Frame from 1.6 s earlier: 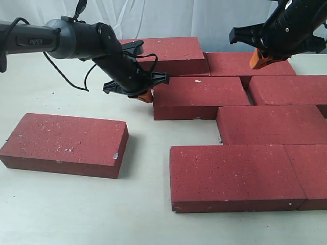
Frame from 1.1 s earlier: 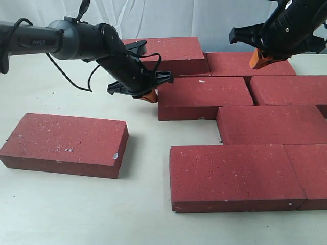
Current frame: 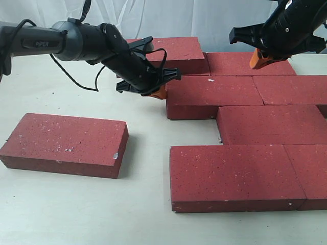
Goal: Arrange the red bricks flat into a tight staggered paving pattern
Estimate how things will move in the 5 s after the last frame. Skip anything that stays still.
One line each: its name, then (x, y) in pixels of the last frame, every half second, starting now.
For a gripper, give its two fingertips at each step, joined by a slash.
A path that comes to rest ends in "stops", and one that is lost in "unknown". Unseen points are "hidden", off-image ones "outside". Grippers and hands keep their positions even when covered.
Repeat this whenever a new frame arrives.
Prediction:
robot's left gripper: (166, 96)/(166, 96) (164, 108)/(164, 108) (153, 96)/(153, 96) (149, 96)/(149, 96) (125, 86)/(125, 86) (93, 80)/(93, 80) (29, 83)/(29, 83) outside outside outside (0, 133)/(0, 133)
robot's right gripper: (254, 67)/(254, 67) (253, 67)/(253, 67) (251, 65)/(251, 65) (251, 65)/(251, 65) (251, 66)/(251, 66) (251, 71)/(251, 71) (242, 72)/(242, 72) (211, 87)/(211, 87) (153, 116)/(153, 116) (117, 162)/(117, 162) (104, 184)/(104, 184)

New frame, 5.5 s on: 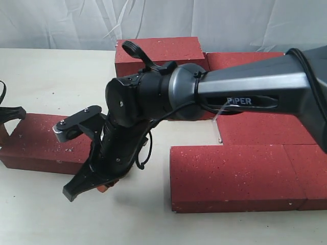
red brick with white speckles: (65, 145) (73, 143) (92, 141) (109, 138) (116, 135) (117, 134) (119, 133) (119, 133) (119, 131) stops
robot's left gripper: (8, 143)/(8, 143) (18, 137)/(19, 137) (42, 135)/(42, 135) (62, 133)/(62, 133) (64, 126)/(64, 126) (69, 124)/(69, 123) (62, 130)/(63, 130) (63, 130)/(63, 130) (63, 130)/(63, 130) (64, 132)/(65, 132) (67, 133)/(68, 133)
robot's right gripper: (101, 189)/(101, 189) (110, 178)/(110, 178) (121, 170)/(121, 170) (131, 166)/(131, 166) (137, 159)/(137, 159) (138, 157)/(138, 157) (141, 159)/(141, 159) (148, 162)/(148, 162) (152, 153)/(152, 153) (148, 156)/(148, 156) (142, 143)/(142, 143)

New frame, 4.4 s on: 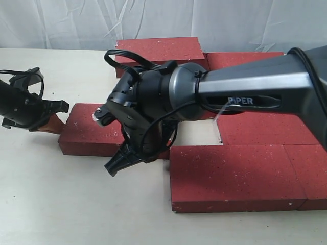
red brick with white speckles: (119, 131) (121, 131) (122, 131) (126, 131) (131, 131) (134, 131) stops
robot's left gripper: (64, 131)/(64, 131) (66, 134)/(67, 134) (69, 132)/(69, 132) (84, 135)/(84, 135) (68, 130)/(68, 130) (58, 111)/(59, 111) (67, 109)/(67, 109) (70, 104)/(70, 104) (66, 111)/(66, 111) (62, 123)/(62, 123) (66, 131)/(67, 131)
robot's right gripper: (150, 156)/(150, 156) (141, 149)/(141, 149) (167, 112)/(167, 112) (197, 98)/(197, 98) (198, 97)/(198, 97) (198, 97)/(198, 97) (199, 97)/(199, 97) (198, 95)/(198, 95) (209, 89)/(209, 89) (226, 83)/(226, 83) (226, 84)/(226, 84)

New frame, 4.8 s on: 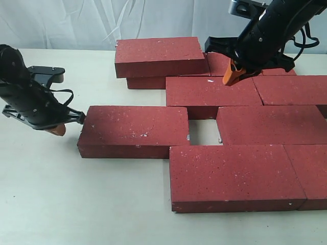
red brick with white speckles: (134, 131) (139, 132) (143, 132) (148, 133) (156, 132) (160, 132) (168, 132) (171, 132) stops
robot's left gripper: (64, 132)/(64, 132) (71, 134)/(71, 134) (86, 136)/(86, 136) (97, 137)/(97, 137) (102, 136)/(102, 136) (105, 139)/(106, 139) (115, 136)/(116, 136) (118, 138)/(118, 138) (105, 133)/(105, 133) (107, 112)/(107, 112) (102, 86)/(102, 86)
robot's right gripper: (226, 84)/(226, 84) (226, 84)/(226, 84) (226, 84)/(226, 84) (226, 84)/(226, 84) (226, 84)/(226, 84) (226, 84)/(226, 84) (226, 84)/(226, 84) (226, 84)/(226, 84) (226, 84)/(226, 84) (225, 92)/(225, 92) (222, 84)/(222, 84)

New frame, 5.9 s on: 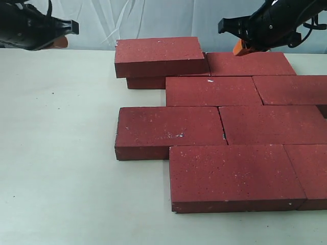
plain red brick: (160, 57) (160, 57) (160, 57) (160, 57) (158, 57) (155, 54) (154, 48) (141, 48) (111, 59) (90, 67) (85, 81)
robot's left gripper: (66, 43)/(66, 43) (71, 35)/(71, 35) (92, 45)/(93, 45) (100, 56)/(100, 56) (112, 56)/(112, 56) (111, 61)/(111, 61) (109, 53)/(109, 53) (96, 60)/(96, 60) (65, 71)/(65, 71) (44, 67)/(45, 66) (41, 78)/(42, 78)
robot's right gripper: (236, 54)/(236, 54) (233, 54)/(233, 54) (215, 47)/(215, 47) (210, 54)/(210, 54) (197, 61)/(197, 61) (196, 60)/(196, 60) (202, 46)/(202, 46) (194, 37)/(194, 37) (163, 48)/(163, 48) (143, 67)/(143, 67) (133, 86)/(133, 86)

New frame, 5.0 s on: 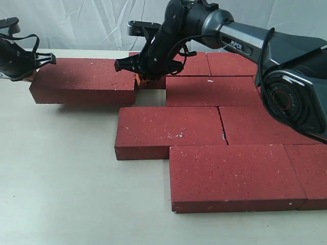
plain red brick: (85, 81) (76, 90) (75, 89) (76, 99) stops
robot's left gripper: (41, 78)/(42, 78) (35, 83)/(35, 83) (30, 86)/(30, 86) (27, 89)/(28, 89) (20, 92)/(20, 92) (9, 78)/(9, 78) outside/(0, 84) (4, 89)/(4, 89) (4, 89)/(5, 89) (5, 89)/(5, 89) (8, 93)/(8, 93)
robot's right gripper: (133, 86)/(133, 86) (122, 100)/(122, 100) (123, 96)/(123, 96) (130, 95)/(130, 95) (144, 89)/(144, 89) (157, 73)/(157, 73) (142, 59)/(142, 59) (159, 81)/(159, 81) (228, 71)/(228, 71) (257, 60)/(257, 60) (257, 59)/(257, 59)

